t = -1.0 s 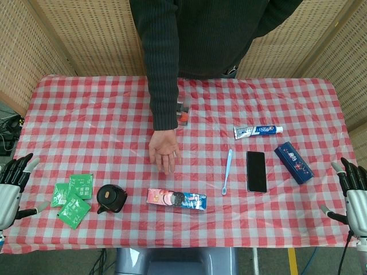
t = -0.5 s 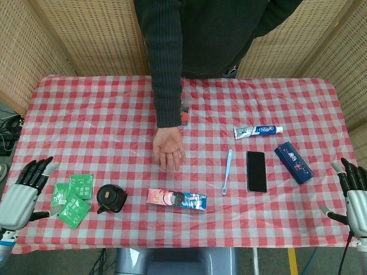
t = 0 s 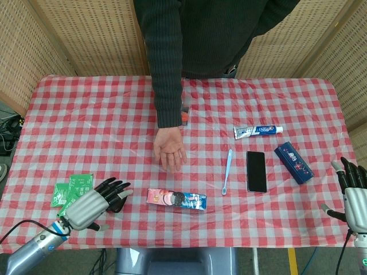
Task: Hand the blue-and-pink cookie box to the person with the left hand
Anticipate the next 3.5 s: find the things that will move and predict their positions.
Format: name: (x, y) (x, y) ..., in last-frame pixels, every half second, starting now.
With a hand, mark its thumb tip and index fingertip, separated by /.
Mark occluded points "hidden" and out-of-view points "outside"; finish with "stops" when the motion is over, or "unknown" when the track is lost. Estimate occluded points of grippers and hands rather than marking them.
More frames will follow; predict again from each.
blue-and-pink cookie box: (177, 199) (177, 199) (177, 199) (181, 206) (174, 183) (160, 157) stops
left robot hand: (109, 227)/(132, 191) (146, 216)/(171, 184) (163, 211)/(184, 188) (166, 213)/(181, 193) (165, 191)/(175, 171) (152, 167)/(160, 136) (127, 164)/(129, 118) (91, 166)/(79, 117)
human hand: (157, 161)/(165, 170) (158, 161)/(166, 169) (158, 159)/(166, 168) (158, 159)/(166, 168) (157, 160)/(166, 171) (153, 159)/(159, 172) (150, 154)/(157, 169) (150, 154)/(157, 168)

